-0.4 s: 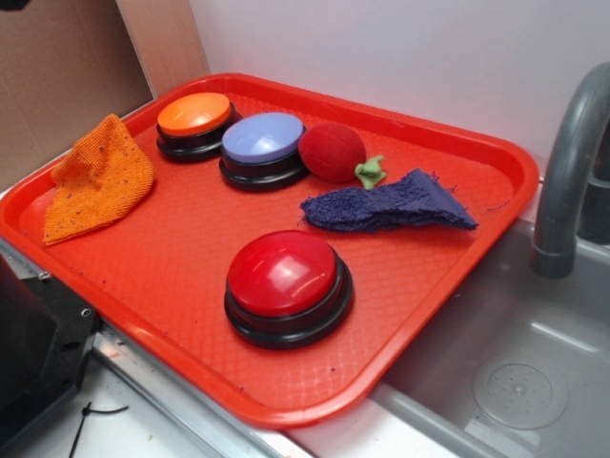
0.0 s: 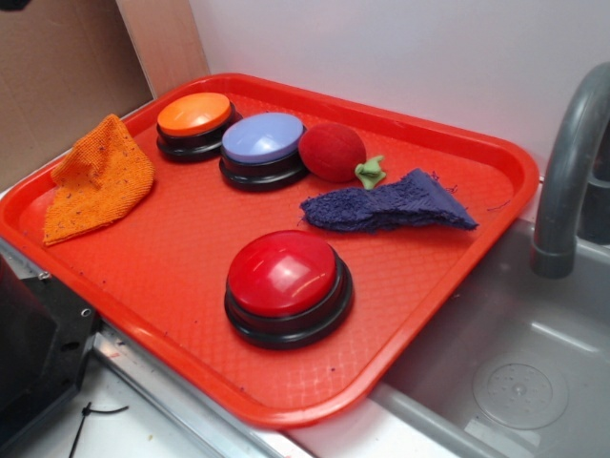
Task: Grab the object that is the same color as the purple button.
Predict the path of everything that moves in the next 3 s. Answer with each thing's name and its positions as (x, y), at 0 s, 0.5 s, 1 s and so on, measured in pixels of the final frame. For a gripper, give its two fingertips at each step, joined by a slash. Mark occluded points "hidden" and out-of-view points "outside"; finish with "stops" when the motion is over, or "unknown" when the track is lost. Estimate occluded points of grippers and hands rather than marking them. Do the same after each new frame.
dark purple cloth: (392, 205) (392, 205) (392, 205) (392, 205) (391, 199) (390, 192) (390, 188)
robot's right gripper: outside/(30, 7) (91, 10)/(137, 34) (257, 97)/(310, 123) (335, 165)/(388, 190) (342, 201)/(397, 227) (353, 208)/(396, 228) (333, 201)/(356, 213)

